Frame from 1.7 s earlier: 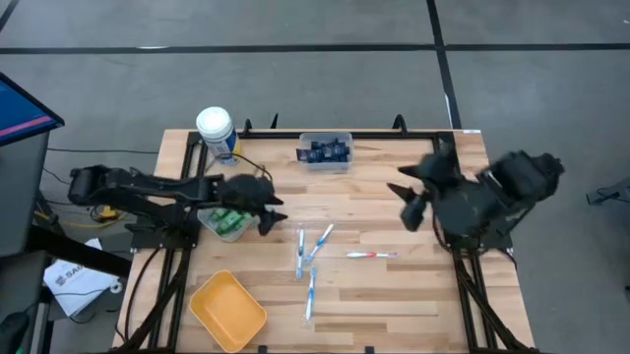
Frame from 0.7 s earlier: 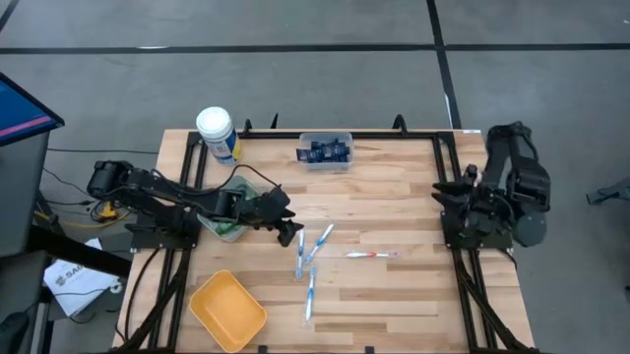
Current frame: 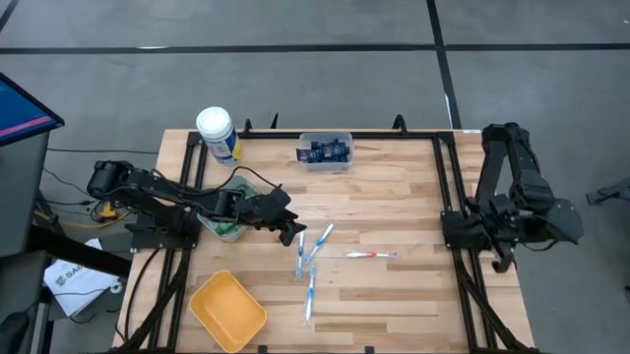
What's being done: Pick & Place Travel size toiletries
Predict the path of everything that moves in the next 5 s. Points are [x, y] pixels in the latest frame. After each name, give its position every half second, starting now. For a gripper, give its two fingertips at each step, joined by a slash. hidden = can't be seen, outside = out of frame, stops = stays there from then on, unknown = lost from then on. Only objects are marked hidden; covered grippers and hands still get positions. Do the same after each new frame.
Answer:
robot's left gripper: [298, 217]/[306, 227] [303, 218]/[310, 227] [304, 218]/[311, 227] [304, 216]/[311, 226] [304, 208]/[311, 218] [304, 222]/[311, 234] [309, 230]/[310, 245] [310, 242]/[301, 262] [306, 238]/[295, 255] [303, 212]/[307, 230] [298, 211]/[307, 225]
robot's right gripper: [445, 233]/[445, 233] [443, 230]/[443, 230] [441, 176]/[441, 176] [423, 194]/[423, 194] [403, 213]/[403, 213] stops

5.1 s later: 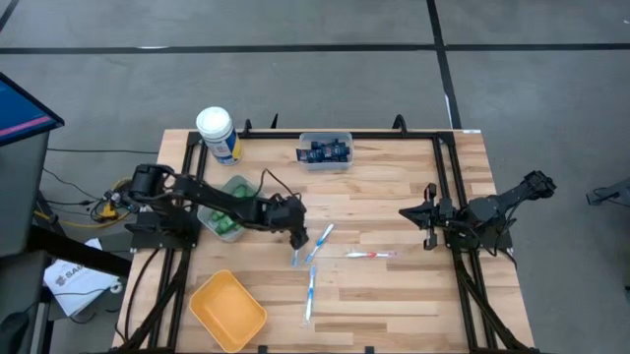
blue and white wrapped toothbrush: [298, 242] [297, 242] [297, 243] [290, 242] [287, 239] [282, 238] [254, 267] [225, 307] [227, 319] [231, 325] [232, 325]
robot's left gripper: [297, 214]/[307, 229] [294, 222]/[304, 235] [290, 223]/[301, 235] [292, 229]/[295, 231] [303, 230]/[303, 230] [306, 218]/[306, 219] [272, 269]/[272, 270] [241, 322]/[239, 323] [238, 335]/[237, 336] [246, 328]/[235, 339] [288, 261]/[284, 280]

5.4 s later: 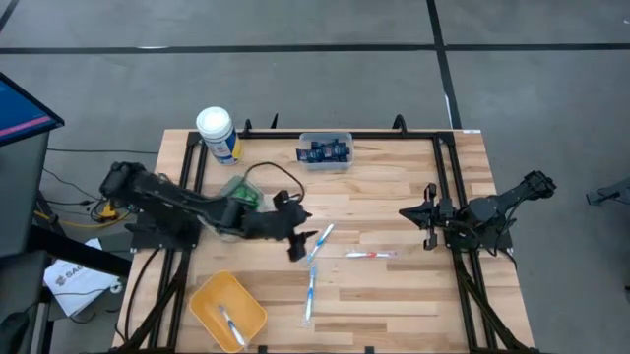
blue and white wrapped toothbrush: [319, 243] [319, 243] [319, 243] [319, 243] [320, 239] [323, 236] [309, 256] [250, 310] [229, 305] [232, 303] [237, 308]
robot's left gripper: [312, 217]/[317, 232] [317, 221]/[324, 234] [318, 229]/[325, 241] [316, 239]/[321, 249] [318, 243]/[319, 245] [324, 234]/[325, 234] [311, 258]/[311, 259] [240, 308]/[239, 309] [222, 303]/[222, 305] [225, 299]/[218, 308] [231, 287]/[220, 303]

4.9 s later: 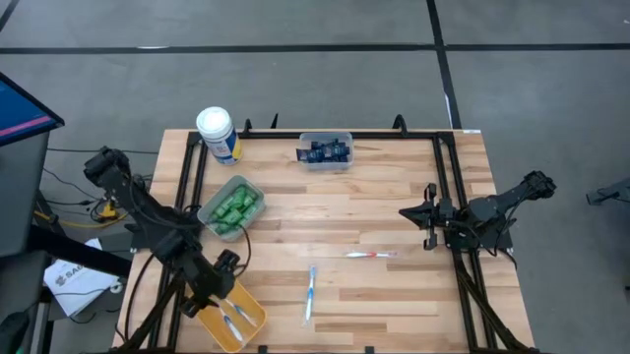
red and white wrapped toothbrush: [372, 255] [372, 255] [372, 255] [372, 255] [372, 255] [372, 255] [372, 254] [372, 249] [359, 242] [331, 233] [303, 207]
robot's left gripper: [230, 291]/[218, 307] [246, 254]/[239, 272] [257, 230]/[254, 249] [258, 222]/[256, 240] [259, 218]/[258, 237] [259, 218]/[258, 237] [259, 218]/[258, 237] [259, 218]/[258, 236] [259, 217]/[258, 235] [259, 208]/[261, 226] [262, 189]/[266, 208]
robot's right gripper: [399, 211]/[399, 211] [400, 210]/[400, 210] [412, 194]/[412, 194] [409, 189]/[408, 183] [384, 204]/[388, 191] [377, 245]/[379, 231] [392, 264]/[394, 250] [392, 253]/[393, 251] [380, 251]/[381, 247] [355, 246]/[355, 243] [314, 219]/[314, 216]

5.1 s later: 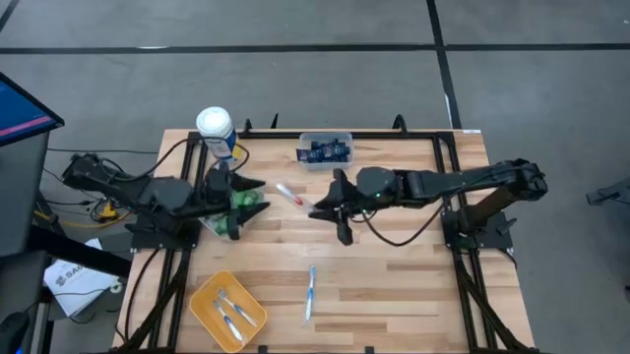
red and white wrapped toothbrush: [297, 201] [294, 189] [295, 185] [293, 175] [291, 173] [285, 172] [272, 184] [248, 234] [224, 300] [226, 306] [228, 309]
robot's left gripper: [265, 183]/[270, 202] [299, 176]/[301, 196] [306, 183]/[306, 194] [305, 177]/[306, 180] [304, 174]/[304, 175] [297, 173]/[297, 174] [284, 176]/[285, 178] [253, 251]/[252, 252] [224, 311]/[222, 312] [224, 311]/[222, 313] [227, 311]/[220, 317]
robot's right gripper: [311, 215]/[311, 211] [306, 206]/[306, 202] [305, 202]/[306, 198] [305, 191]/[306, 185] [305, 189]/[306, 182] [306, 199]/[307, 181] [316, 218]/[317, 201] [341, 231]/[342, 214] [341, 229]/[343, 213] [341, 229]/[343, 212] [349, 230]/[350, 214]

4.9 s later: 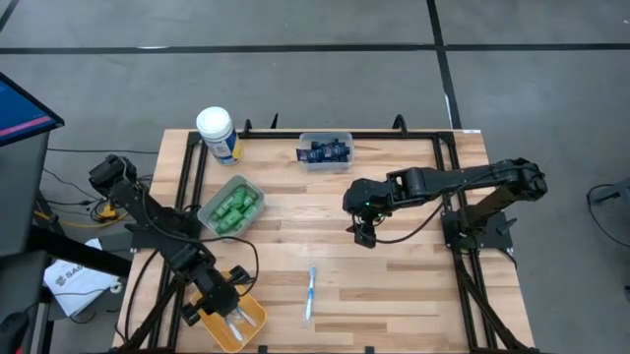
blue and white wrapped toothbrush: [310, 294] [310, 294] [310, 294] [310, 294] [310, 294] [310, 294] [310, 294] [310, 294] [304, 292] [286, 290] [286, 290]
robot's left gripper: [227, 311]/[222, 315] [237, 300]/[226, 315] [276, 224]/[279, 238] [301, 235]/[307, 247] [314, 258]/[318, 272] [311, 259]/[315, 273] [299, 251]/[303, 265] [319, 254]/[323, 268] [306, 255]/[310, 269] [302, 234]/[307, 248] [285, 230]/[286, 246]
robot's right gripper: [347, 230]/[349, 213] [354, 233]/[356, 216] [367, 233]/[374, 218] [375, 242]/[383, 227] [376, 246]/[384, 230] [376, 248]/[384, 232] [376, 248]/[383, 232] [377, 249]/[384, 232] [378, 250]/[384, 234] [379, 254]/[386, 238] [350, 263]/[353, 245]

